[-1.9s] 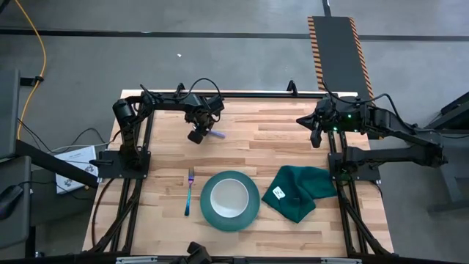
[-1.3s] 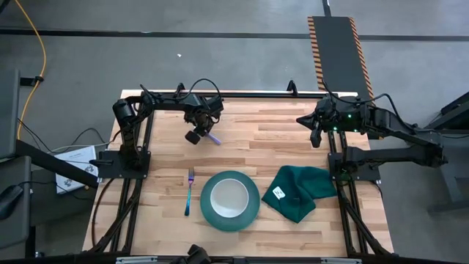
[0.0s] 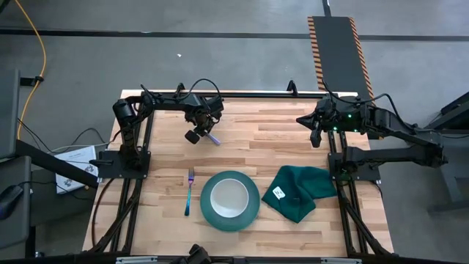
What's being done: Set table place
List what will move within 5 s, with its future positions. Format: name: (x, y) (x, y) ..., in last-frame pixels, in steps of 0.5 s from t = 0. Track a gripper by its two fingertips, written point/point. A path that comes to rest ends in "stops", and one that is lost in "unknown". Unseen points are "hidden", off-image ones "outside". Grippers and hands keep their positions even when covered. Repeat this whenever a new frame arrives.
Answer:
spoon with lavender handle: (208, 134) (208, 134) (208, 134) (208, 134) (209, 135) (209, 130) (211, 132) (212, 137) (214, 142) (214, 155) (213, 171)
robot's left gripper: (206, 134)/(208, 132) (207, 136)/(209, 133) (207, 135)/(208, 134) (207, 135)/(208, 133) (208, 134)/(209, 133) (209, 129)/(210, 128) (208, 122)/(210, 121) (210, 120)/(212, 119) (214, 134)/(216, 133) (215, 160)/(216, 161) (217, 170)/(218, 171)

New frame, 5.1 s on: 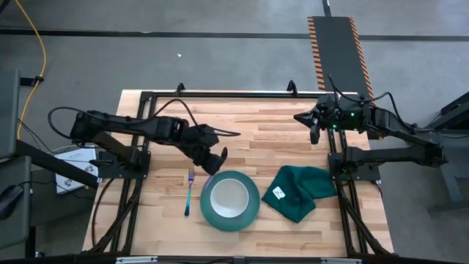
spoon with lavender handle: (213, 174) (213, 174) (215, 175) (217, 185) (219, 191) (221, 195) (223, 199) (221, 202) (218, 205) (218, 204) (219, 201)
robot's left gripper: (217, 168)/(218, 169) (218, 165)/(220, 166) (219, 169)/(220, 171) (218, 182)/(220, 184) (223, 187)/(224, 188) (225, 194)/(226, 196) (225, 196)/(226, 197) (223, 200)/(224, 201) (221, 203)/(222, 205) (222, 201)/(223, 202) (222, 197)/(223, 199)

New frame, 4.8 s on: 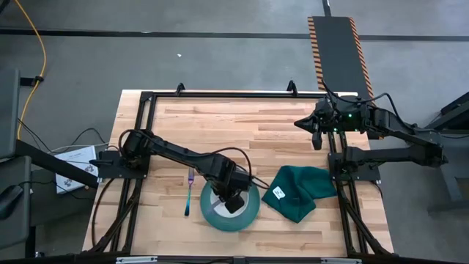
robot's left gripper: (224, 197)/(226, 199) (220, 197)/(222, 199) (221, 197)/(222, 199) (222, 199)/(223, 200) (220, 200)/(221, 202) (220, 201)/(221, 202) (221, 199)/(222, 201) (222, 199)/(224, 201) (223, 198)/(226, 202) (225, 194)/(227, 198) (243, 159)/(246, 163)
robot's right gripper: (294, 124)/(294, 124) (294, 124)/(294, 124) (294, 124)/(294, 124) (294, 124)/(294, 124) (294, 124)/(294, 124) (294, 124)/(294, 124) (294, 124)/(294, 124) (294, 124)/(294, 124) (294, 124)/(294, 124) (294, 125)/(294, 125) (308, 127)/(308, 127)

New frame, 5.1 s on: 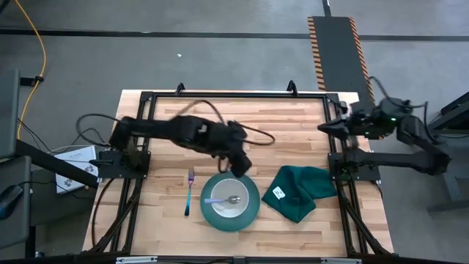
robot's left gripper: (242, 151)/(245, 156) (213, 117)/(216, 122) (186, 107)/(187, 112) (186, 128)/(185, 132) (187, 135)/(187, 138) (188, 139)/(187, 143) (191, 151)/(190, 155) (186, 155)/(185, 156) (184, 163)/(184, 163) stops
robot's right gripper: (314, 128)/(314, 128) (333, 119)/(332, 119) (327, 119)/(327, 119) (319, 122)/(319, 122) (312, 123)/(312, 123) (313, 121)/(313, 121) (313, 121)/(313, 121) (311, 122)/(311, 122) (310, 123)/(310, 123) (311, 126)/(311, 126) (324, 126)/(324, 126)

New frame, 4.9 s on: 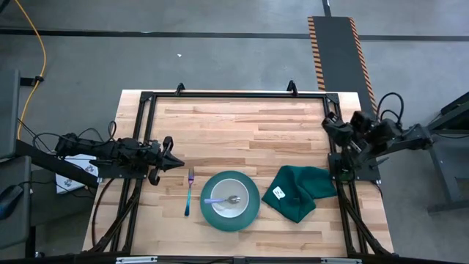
robot's right gripper: (323, 127)/(323, 127) (317, 127)/(317, 127) (324, 130)/(324, 130) (317, 127)/(317, 127) (310, 125)/(310, 125) (310, 125)/(310, 125) (306, 129)/(306, 129) (300, 135)/(300, 135) (294, 144)/(294, 144) stops

